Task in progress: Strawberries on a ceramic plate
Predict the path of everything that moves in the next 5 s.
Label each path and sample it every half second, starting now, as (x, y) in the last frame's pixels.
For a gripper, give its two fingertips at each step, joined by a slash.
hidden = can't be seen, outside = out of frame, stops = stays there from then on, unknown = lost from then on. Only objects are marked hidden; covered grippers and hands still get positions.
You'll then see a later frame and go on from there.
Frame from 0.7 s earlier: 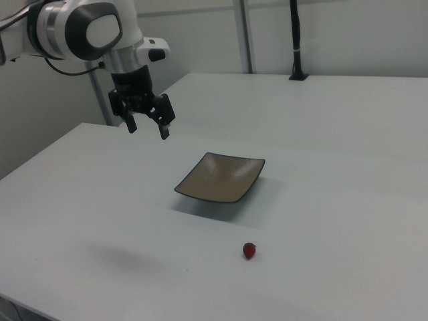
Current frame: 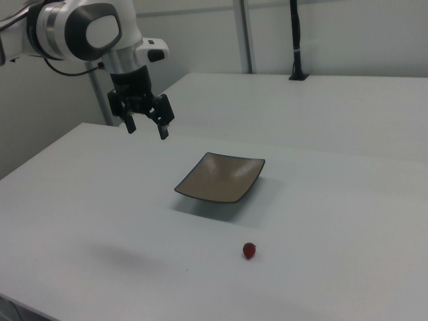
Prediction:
gripper: (164, 138)/(135, 133) (165, 138)/(134, 134) (174, 136)/(138, 140) (189, 149)/(151, 153) (214, 172)/(177, 176) (235, 198)/(199, 202) (249, 217)/(214, 220) (258, 235)/(224, 239) (264, 241)/(233, 246) (257, 248)/(240, 251) (255, 247)/(243, 249)

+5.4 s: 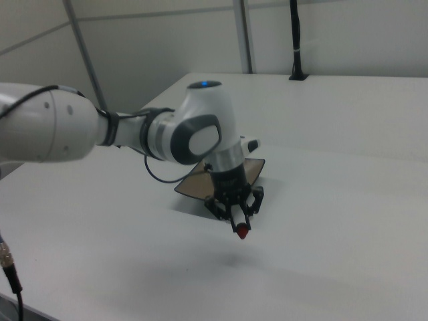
red strawberry: (242, 231) (227, 197) (217, 174) (207, 153) (211, 158) (215, 164) (218, 170) (218, 177) (217, 183) stops
gripper: (249, 228)/(237, 230) (235, 195)/(222, 197) (216, 167)/(204, 168) (213, 152)/(201, 151) (226, 150)/(217, 149) (226, 160)/(216, 159) (224, 171)/(215, 170) (226, 173)/(213, 171) (229, 164)/(202, 160) (207, 142)/(175, 136) (172, 132)/(141, 122)

